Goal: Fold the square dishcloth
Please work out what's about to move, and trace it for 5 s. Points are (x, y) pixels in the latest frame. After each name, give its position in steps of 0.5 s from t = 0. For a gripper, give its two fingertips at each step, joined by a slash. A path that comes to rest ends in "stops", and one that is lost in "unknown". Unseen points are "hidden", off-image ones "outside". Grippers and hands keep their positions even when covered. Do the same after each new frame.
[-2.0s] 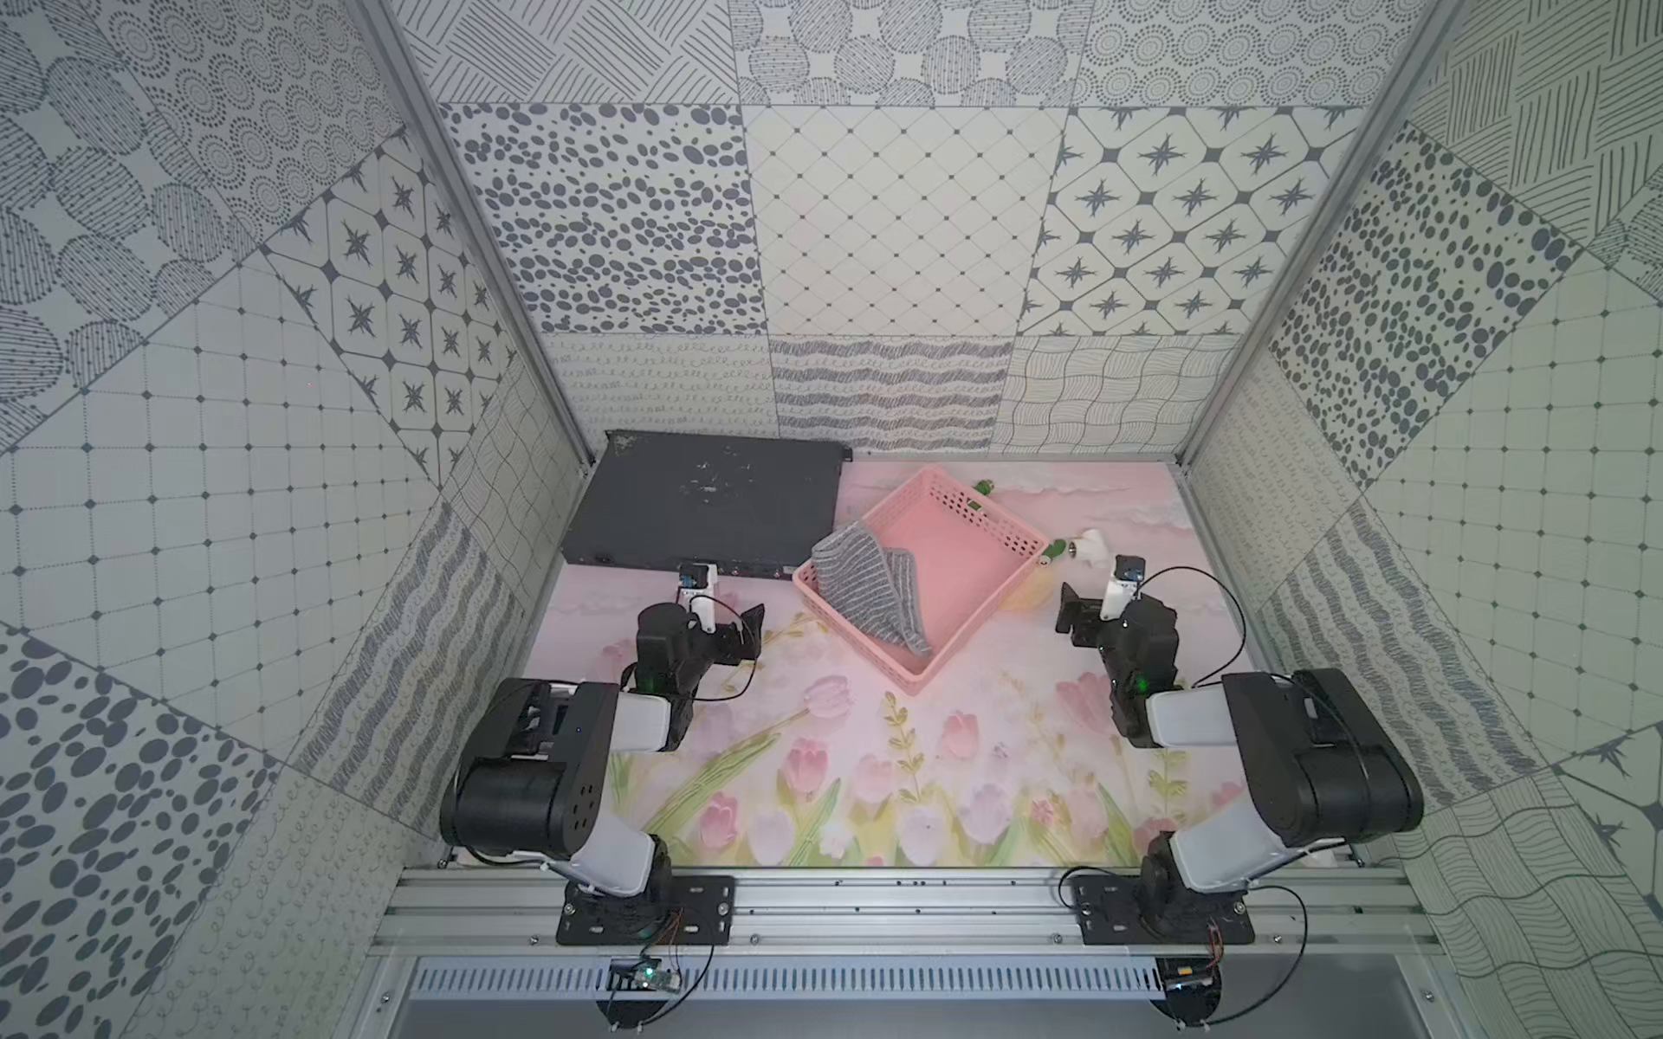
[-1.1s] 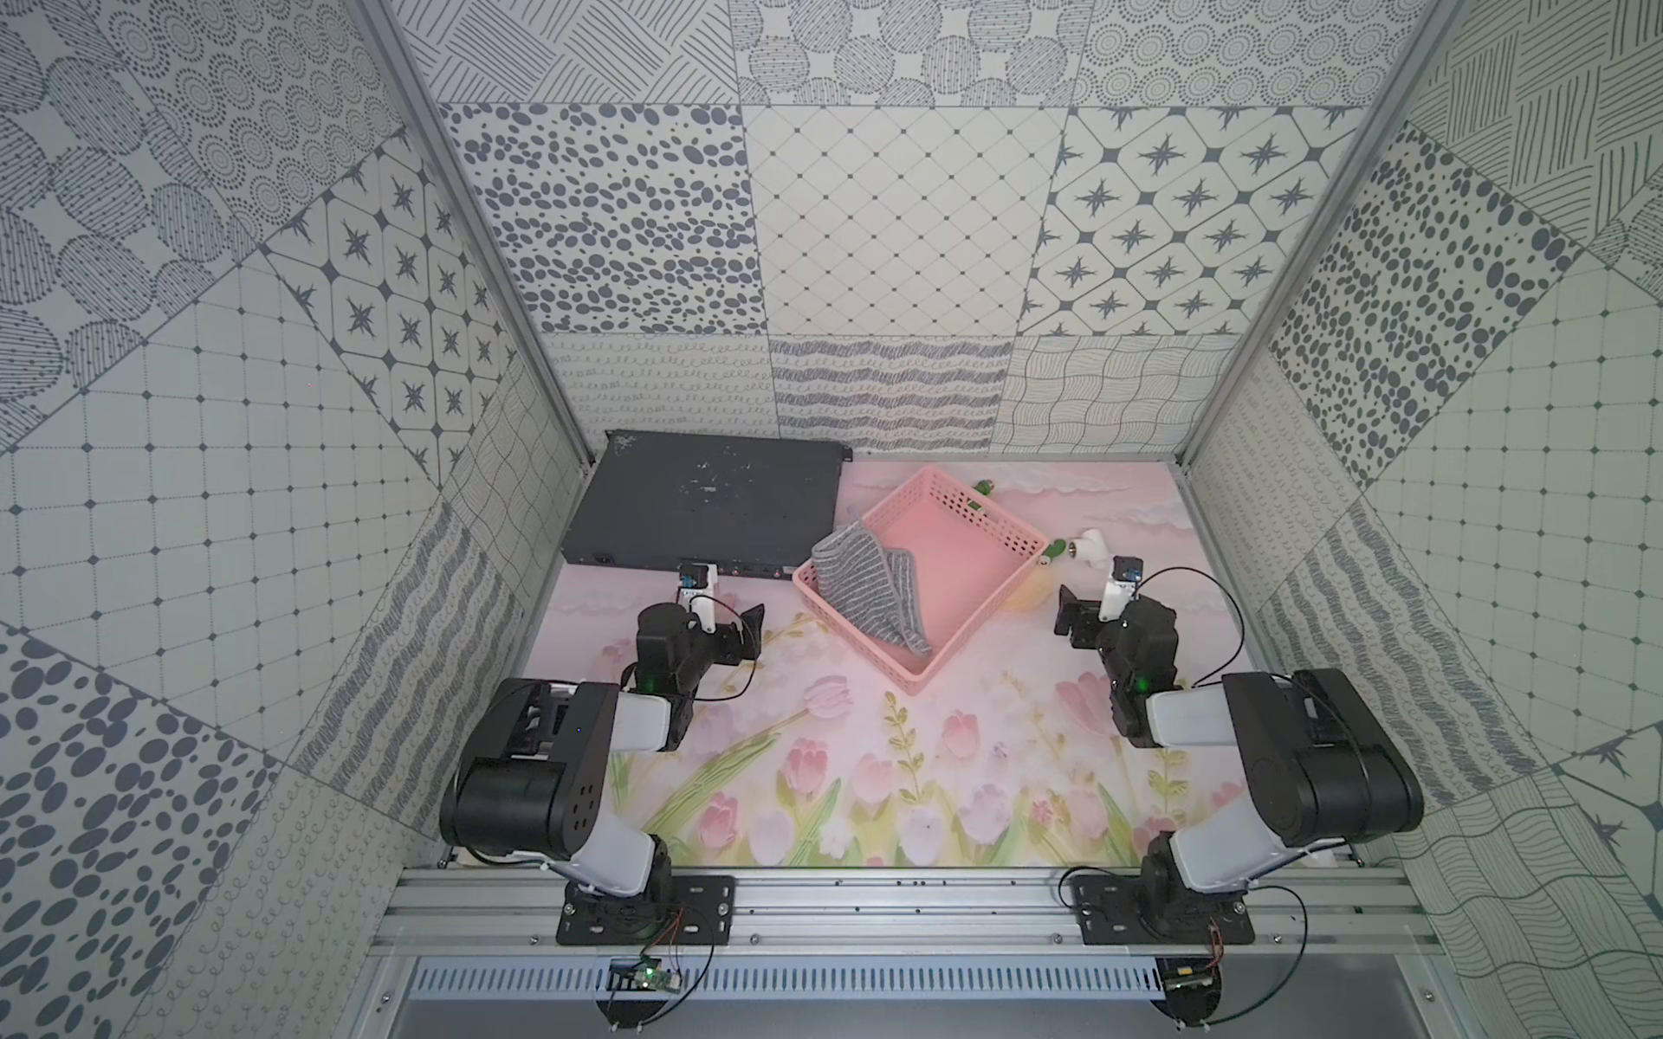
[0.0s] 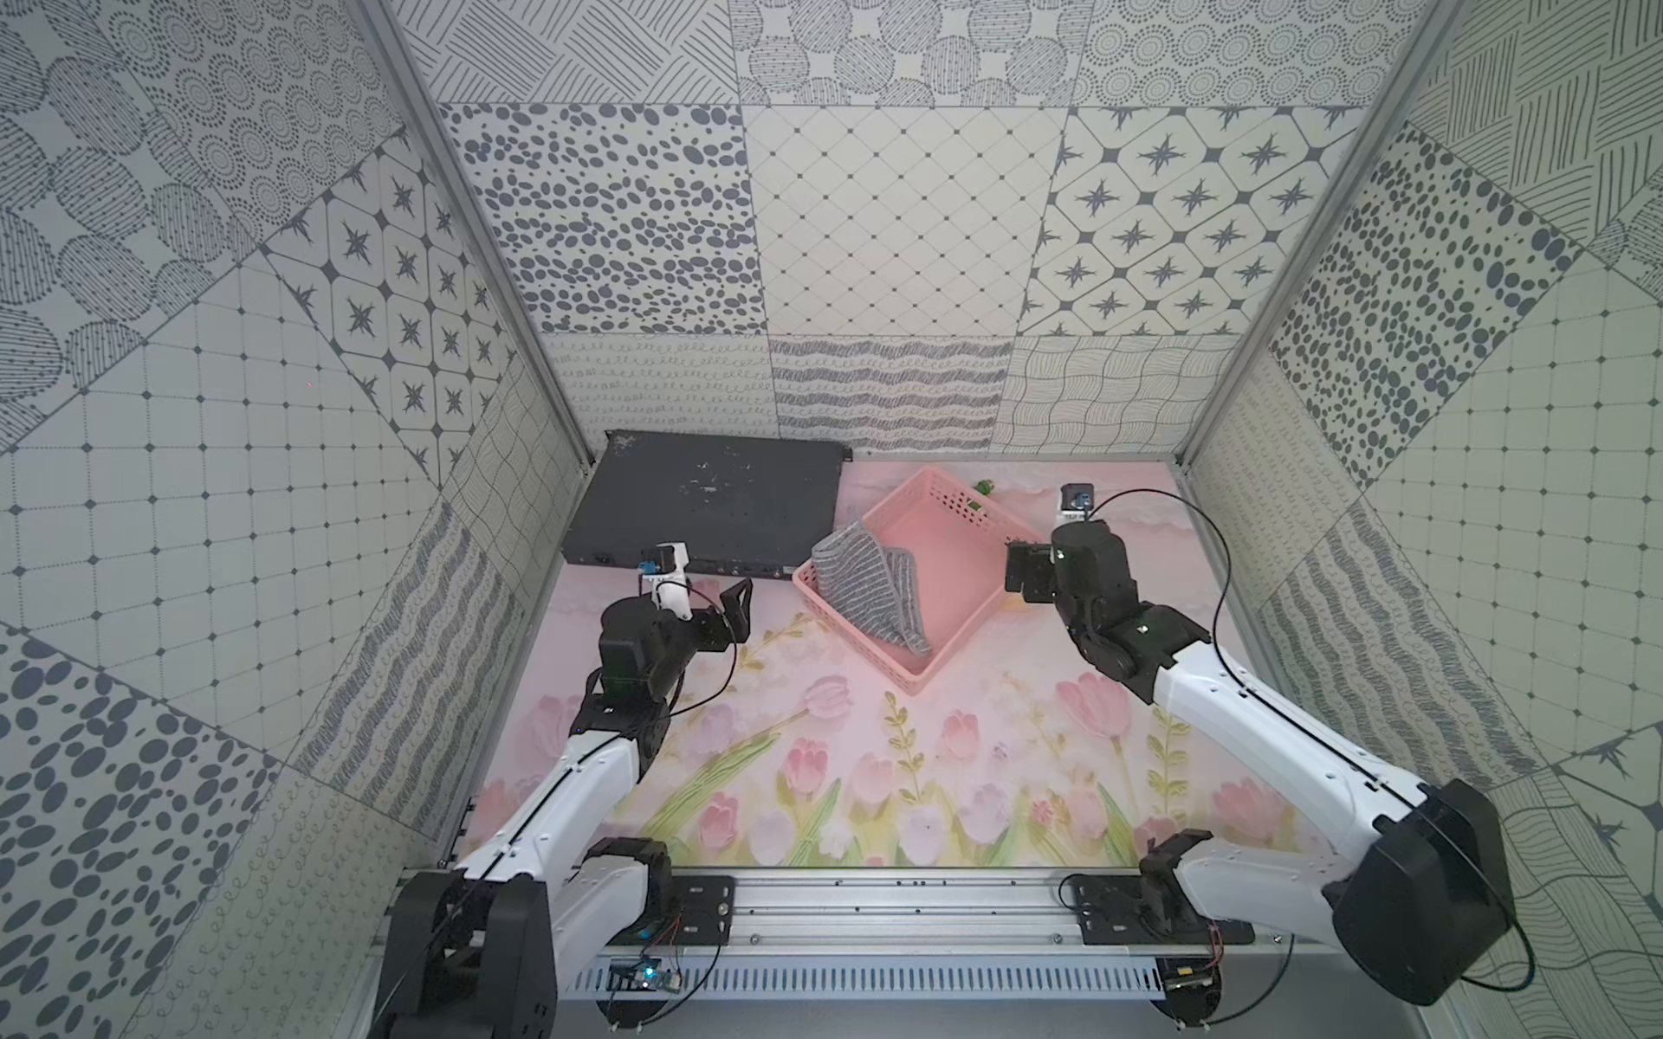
gray striped dishcloth: (873, 584) (873, 584) (873, 584) (873, 584) (872, 584) (874, 573) (927, 536) (1033, 565) (1084, 714) (1063, 712) (1063, 707)
robot's left gripper: (687, 581)/(744, 584) (699, 610)/(749, 604) (711, 617)/(755, 606) (711, 623)/(753, 609) (706, 625)/(750, 609) (701, 622)/(746, 604) (699, 609)/(744, 594) (715, 608)/(758, 596) (781, 624)/(821, 622) (809, 630)/(850, 638) (960, 685)/(1010, 729)
robot's right gripper: (1017, 545)/(1085, 546) (933, 566)/(991, 557) (877, 558)/(918, 554) (874, 561)/(905, 562) (865, 571)/(885, 572) (881, 558)/(882, 558) (922, 499)/(923, 499) (1062, 515)/(1064, 515) (1080, 642)/(1090, 641) (995, 628)/(1026, 627) (1116, 634)/(1165, 660)

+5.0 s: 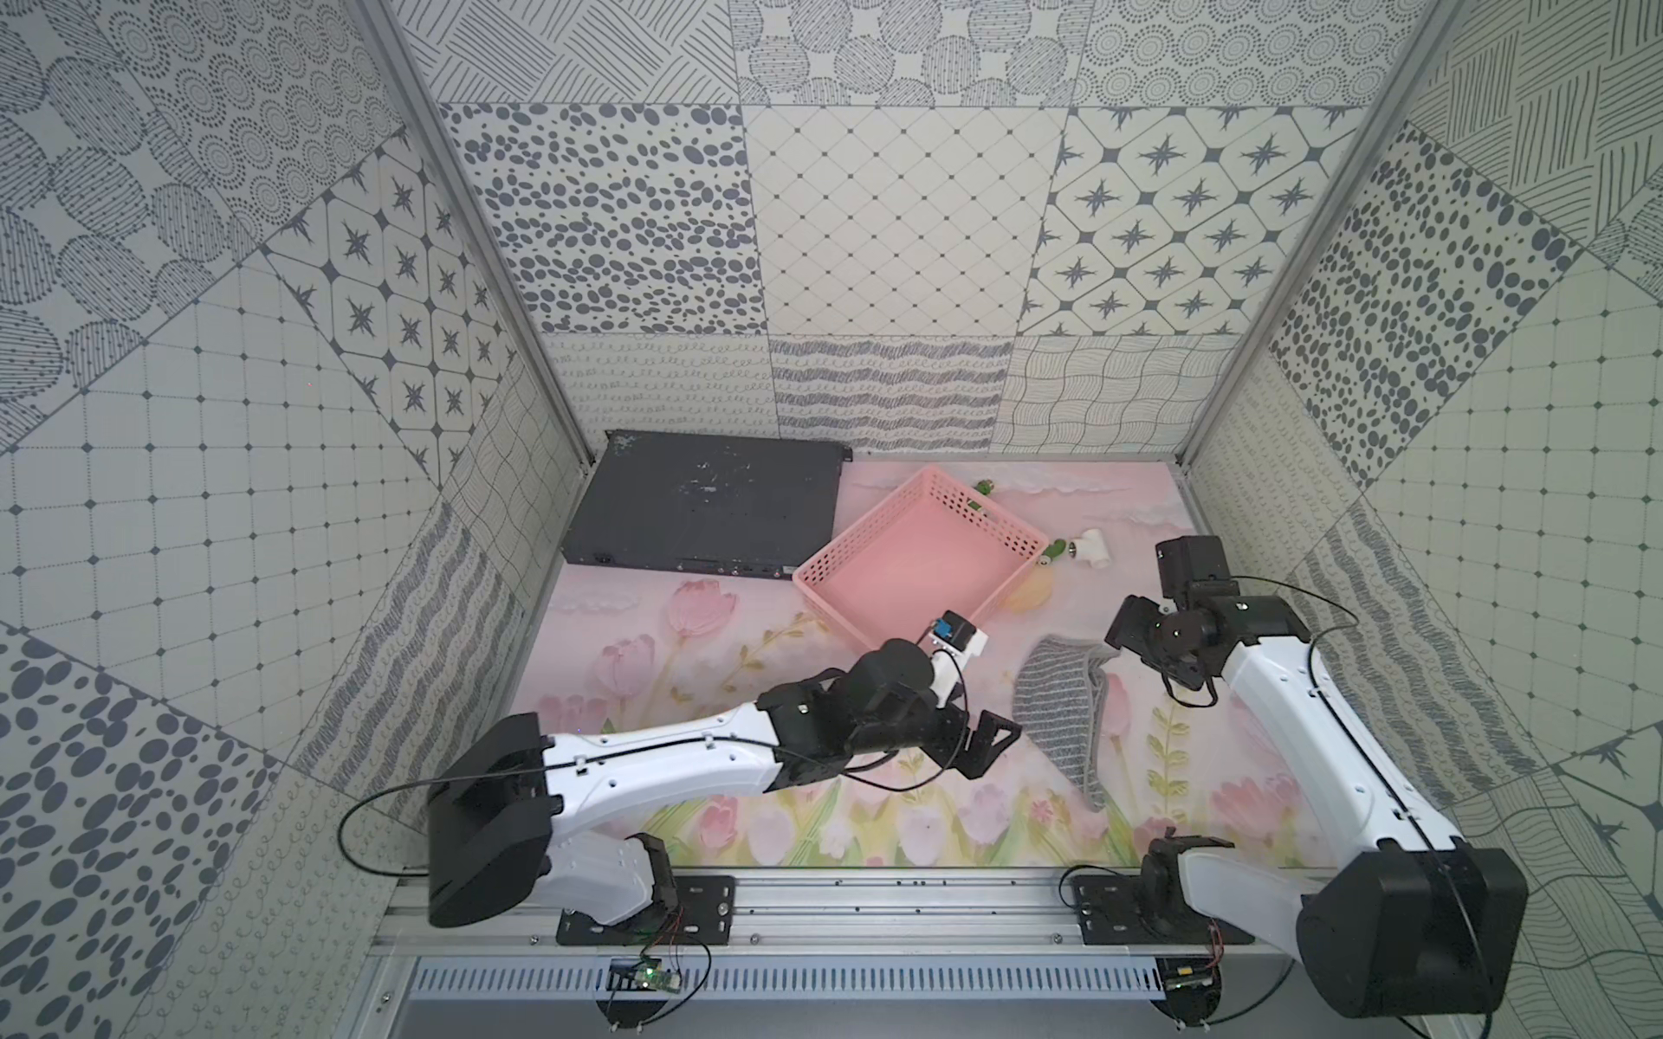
robot's left gripper: (960, 685)/(1011, 729) (1090, 737)/(1137, 781) (1080, 740)/(1125, 777) (1040, 735)/(1081, 762) (1070, 742)/(1070, 742) (1050, 731)/(1050, 731) (1050, 732)/(1050, 732) (1052, 731)/(1052, 731) (1036, 706)/(1036, 706) (1013, 713)/(1023, 716) (1001, 690)/(1046, 706)
robot's right gripper: (1116, 634)/(1165, 660) (1130, 638)/(1185, 681) (1118, 635)/(1172, 676) (1111, 631)/(1162, 671) (1099, 629)/(1146, 667) (1105, 635)/(1143, 671) (1121, 642)/(1145, 672) (1102, 649)/(1106, 655) (1135, 603)/(1137, 604) (1144, 595)/(1148, 597) (1128, 587)/(1140, 593)

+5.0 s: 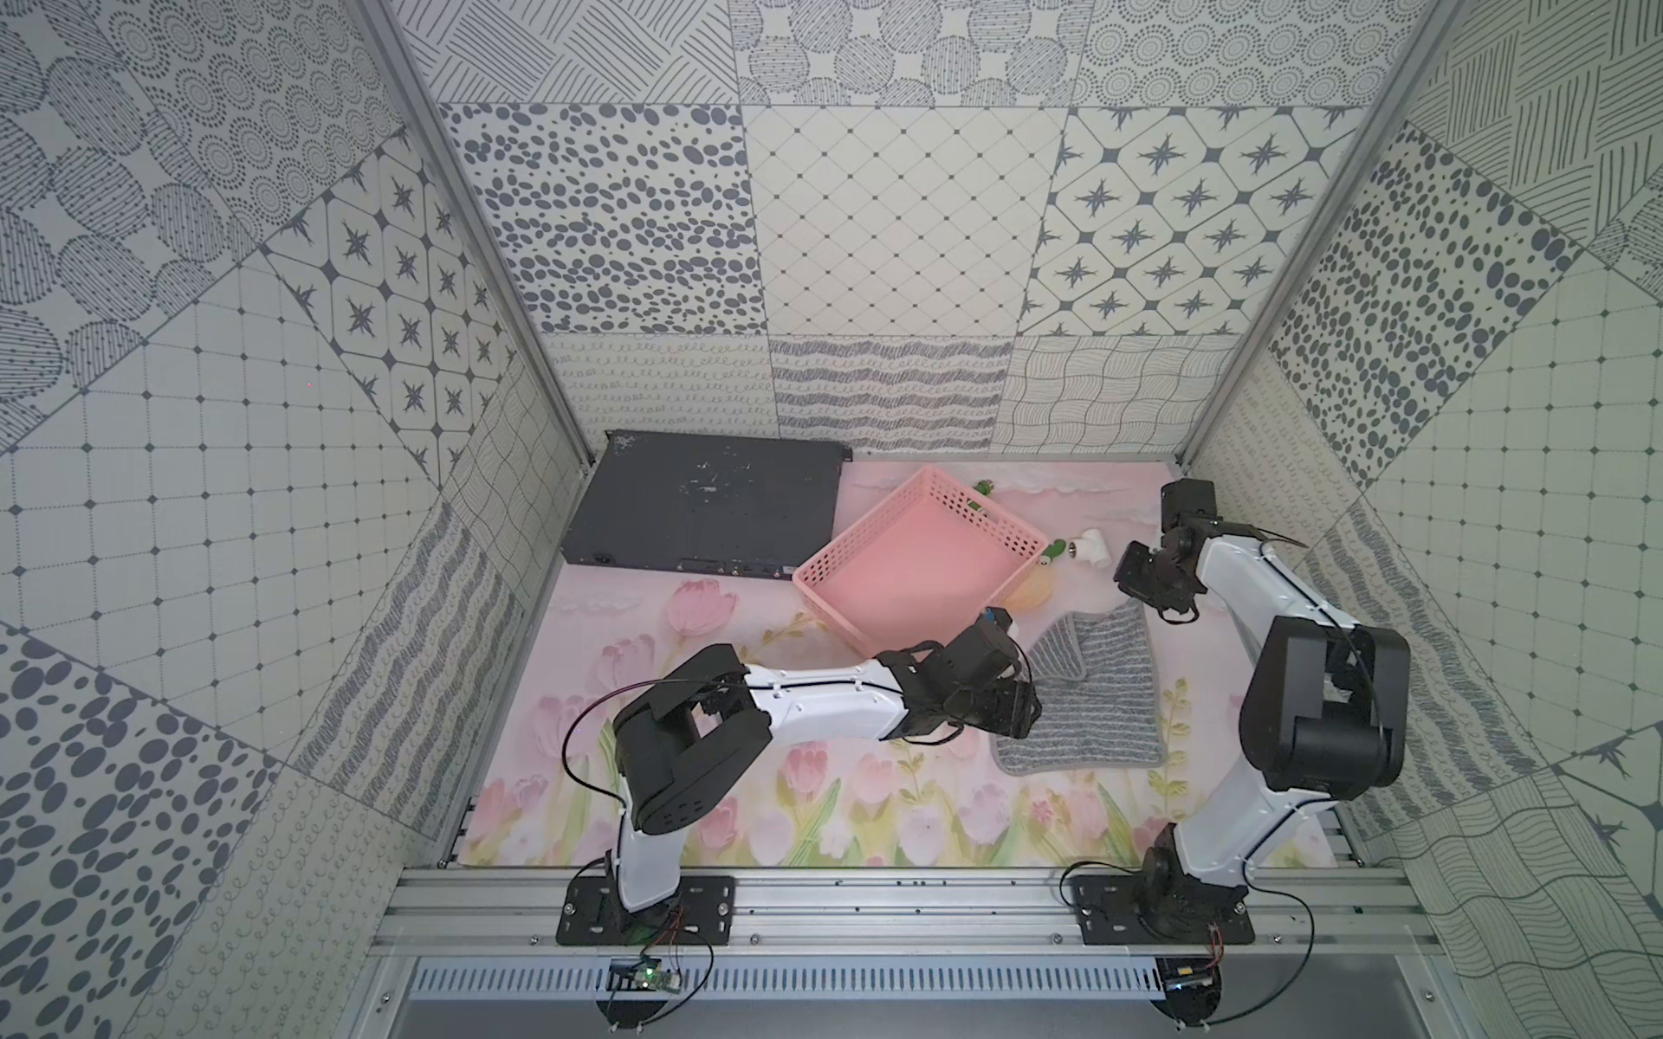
robot's left gripper: (1001, 695)/(1040, 708) (1032, 649)/(1091, 678) (1066, 632)/(1116, 661) (1070, 643)/(1099, 671) (1064, 652)/(1083, 682) (1066, 662)/(1074, 676) (1065, 662)/(1065, 662) (1039, 632)/(1039, 632) (1019, 612)/(1045, 630) (1031, 624)/(1057, 646) (1043, 619)/(1068, 645)

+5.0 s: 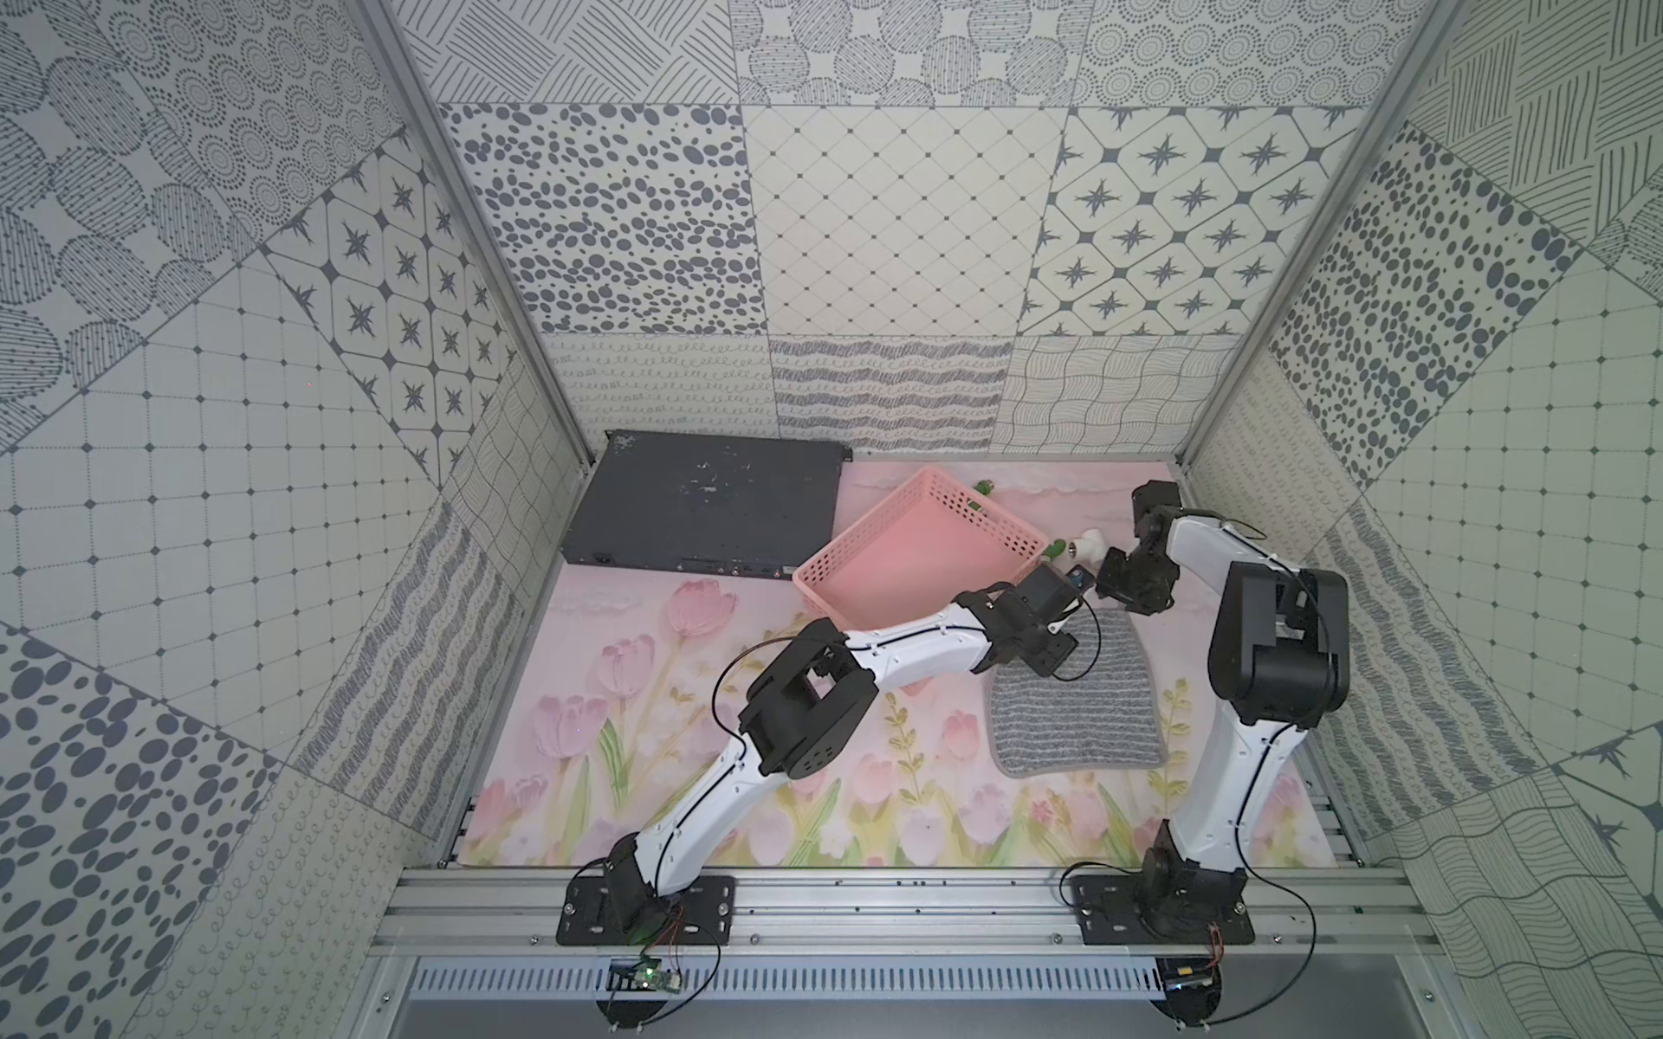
gray striped dishcloth: (1076, 696) (1076, 696) (1073, 694) (1071, 695) (1076, 691) (1083, 681) (1083, 684) (1088, 703) (1091, 721) (1096, 731) (1098, 732)
robot's left gripper: (1043, 619)/(1068, 645) (1037, 612)/(1055, 629) (1041, 618)/(1041, 618) (1036, 616)/(1036, 616) (1034, 619)/(1034, 619) (1030, 598)/(1030, 598) (1033, 604)/(1033, 604) (1047, 652)/(1047, 652) (1068, 697)/(1068, 697) (1095, 746)/(1095, 746) (1100, 777)/(1100, 777)
robot's right gripper: (1102, 596)/(1125, 607) (1104, 593)/(1128, 604) (1104, 592)/(1125, 602) (1110, 596)/(1133, 606) (1119, 598)/(1123, 600) (1128, 561)/(1129, 562) (1130, 567)/(1131, 568) (1141, 592)/(1142, 592) (1161, 634)/(1162, 635) (1168, 649)/(1170, 650) (1167, 655)/(1169, 656)

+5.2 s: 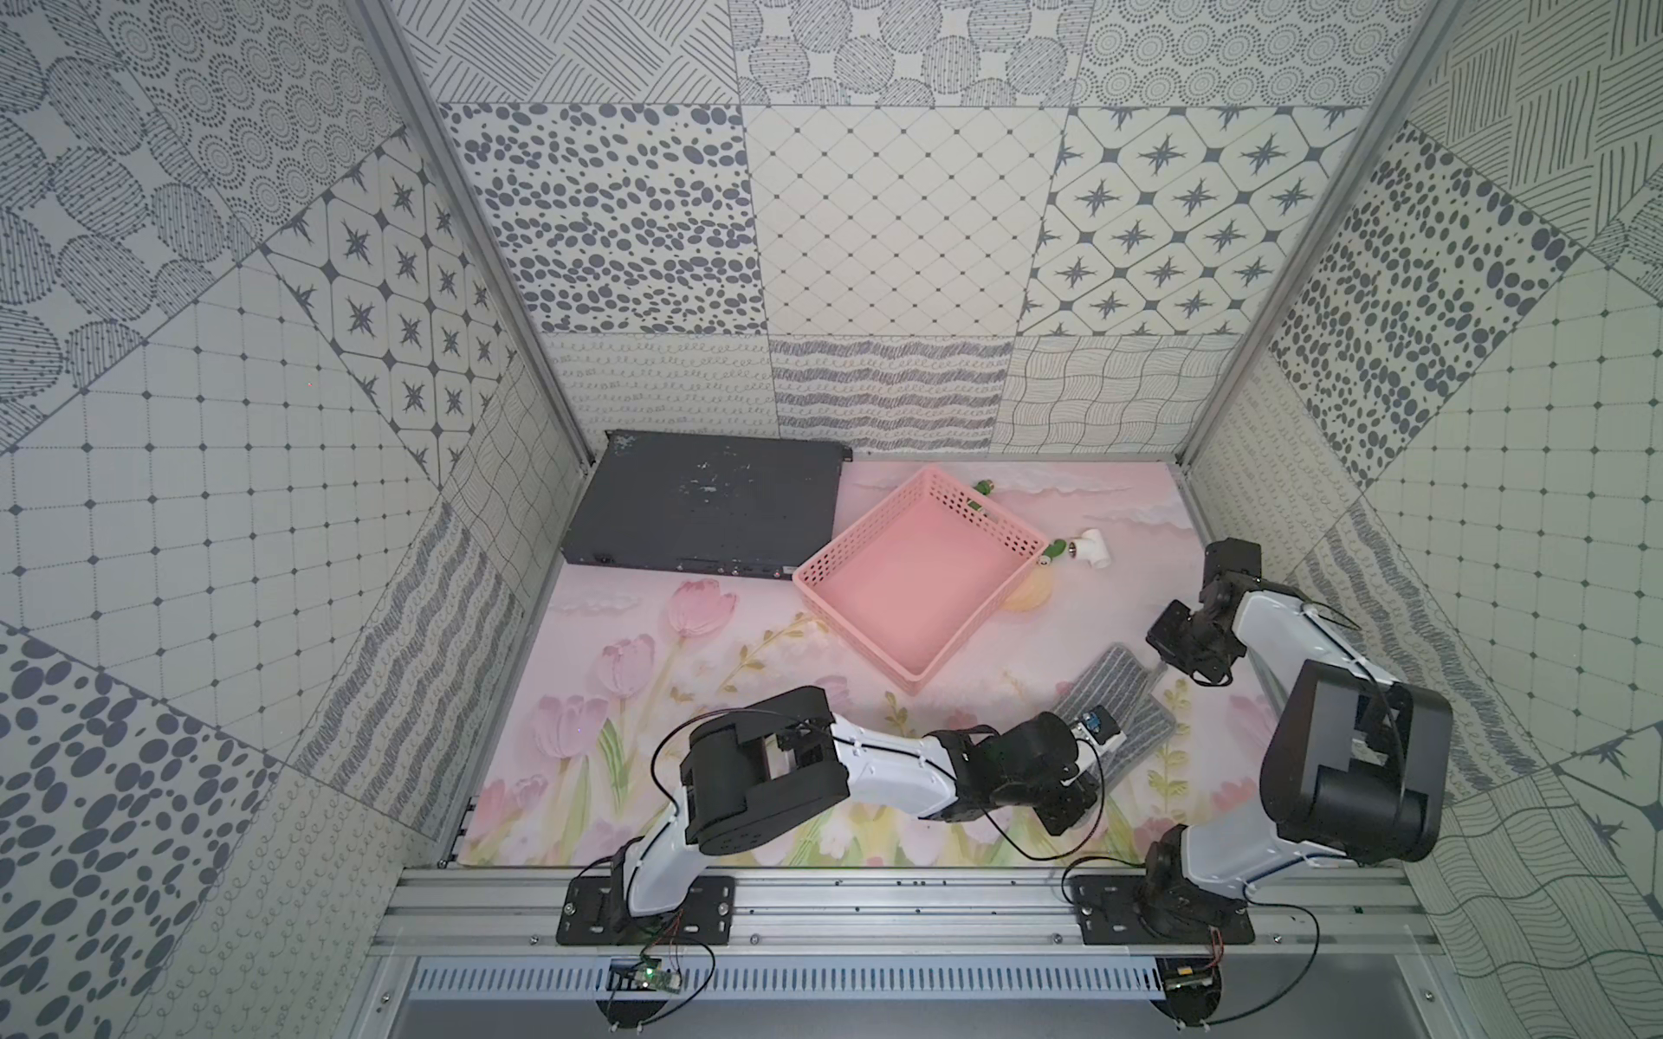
gray striped dishcloth: (1099, 732) (1099, 737) (1098, 739) (1097, 741) (1097, 743) (1098, 750) (1086, 731) (1067, 698) stops
robot's left gripper: (1100, 785)/(1100, 785) (1103, 799)/(1103, 799) (1100, 816)/(1103, 822) (1090, 810)/(1111, 848) (1090, 806)/(1102, 823) (1052, 798)/(1062, 805) (1035, 762)/(1044, 767) (996, 709)/(1009, 716) (1009, 714)/(1025, 723) (1027, 754)/(1039, 761) (993, 744)/(1004, 749)
robot's right gripper: (1167, 657)/(1169, 658) (1165, 666)/(1166, 667) (1171, 654)/(1174, 657) (1160, 653)/(1170, 661) (1126, 644)/(1136, 649) (1117, 681)/(1125, 685) (1093, 674)/(1100, 678) (1087, 626)/(1095, 631) (1111, 620)/(1123, 628) (1117, 677)/(1127, 684) (1114, 687)/(1123, 694)

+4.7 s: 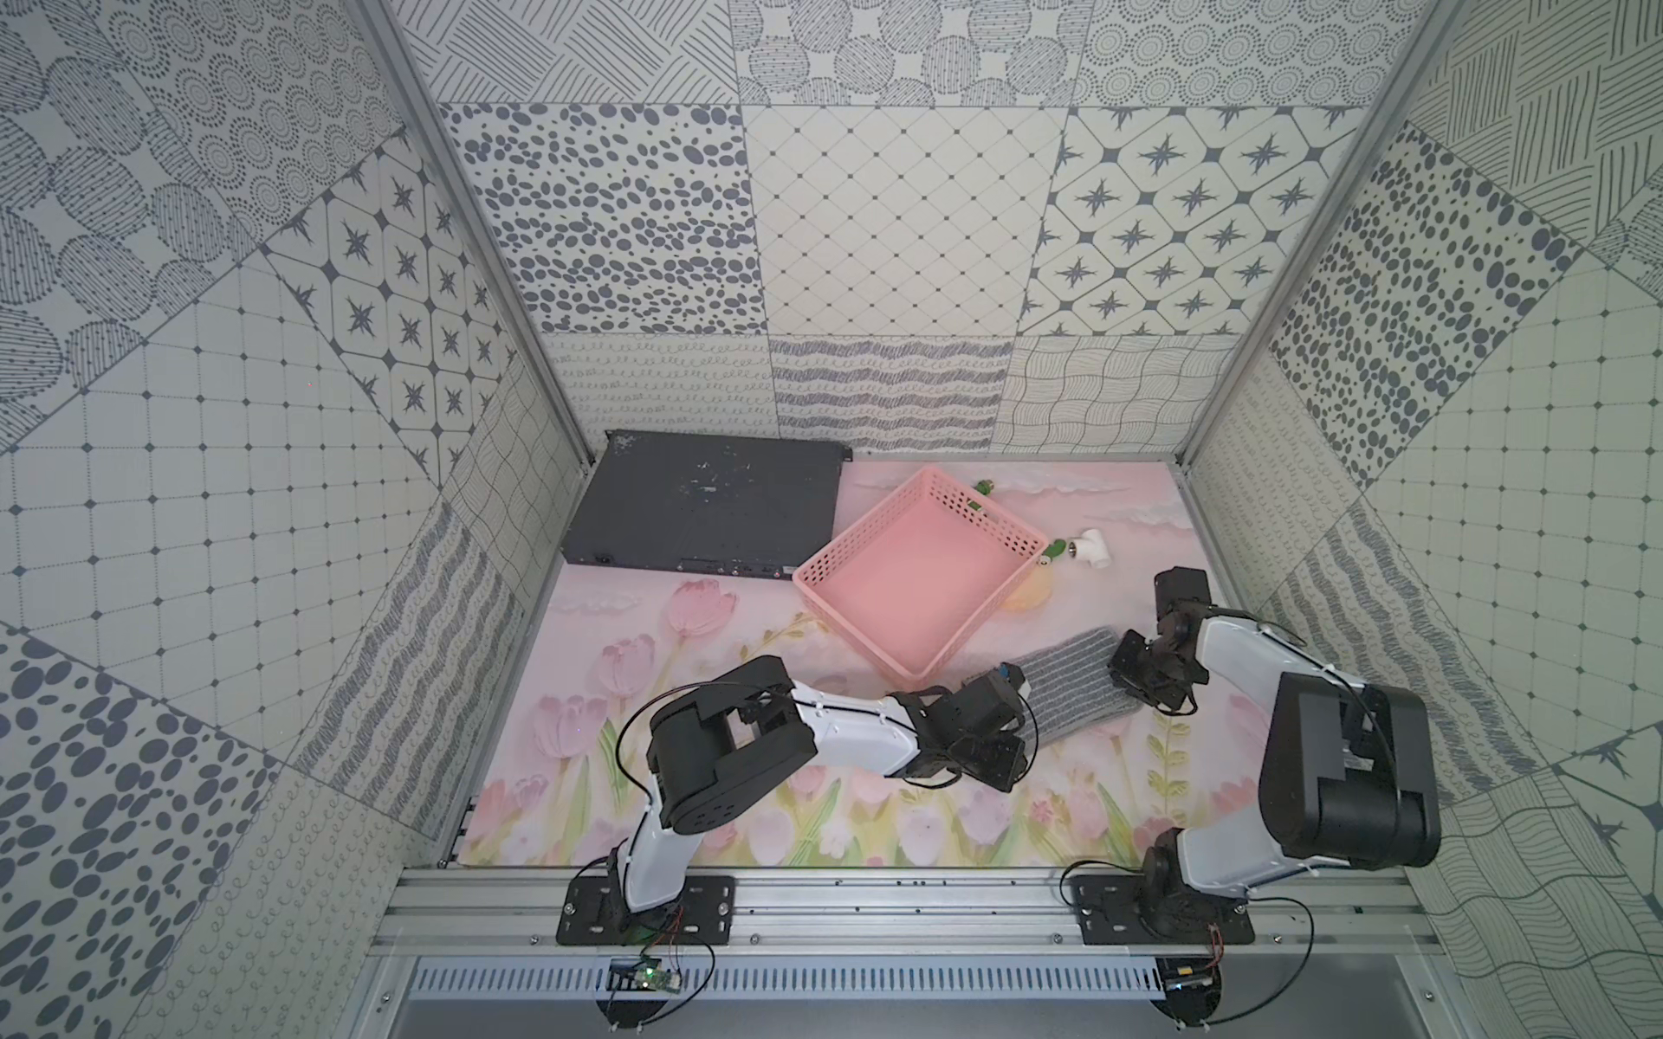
gray striped dishcloth: (1065, 691) (1053, 691) (1052, 691) (1054, 691) (1055, 691) (1052, 691) (1036, 694) (1030, 701) (1031, 707) (1040, 711) (1052, 712)
robot's left gripper: (1016, 756)/(1026, 761) (971, 735)/(985, 740) (965, 713)/(993, 714) (971, 721)/(997, 720) (967, 724)/(987, 723) (970, 711)/(979, 710) (952, 702)/(952, 702) (931, 706)/(931, 706) (952, 710)/(952, 710) (980, 710)/(980, 710) (1034, 700)/(1034, 700)
robot's right gripper: (1117, 683)/(1127, 690) (1113, 689)/(1124, 698) (1122, 676)/(1136, 686) (1123, 673)/(1137, 684) (1124, 665)/(1139, 675) (1126, 659)/(1140, 669) (1128, 647)/(1143, 658) (1106, 668)/(1127, 683) (1101, 673)/(1121, 688) (1102, 688)/(1114, 697) (1102, 695)/(1110, 701)

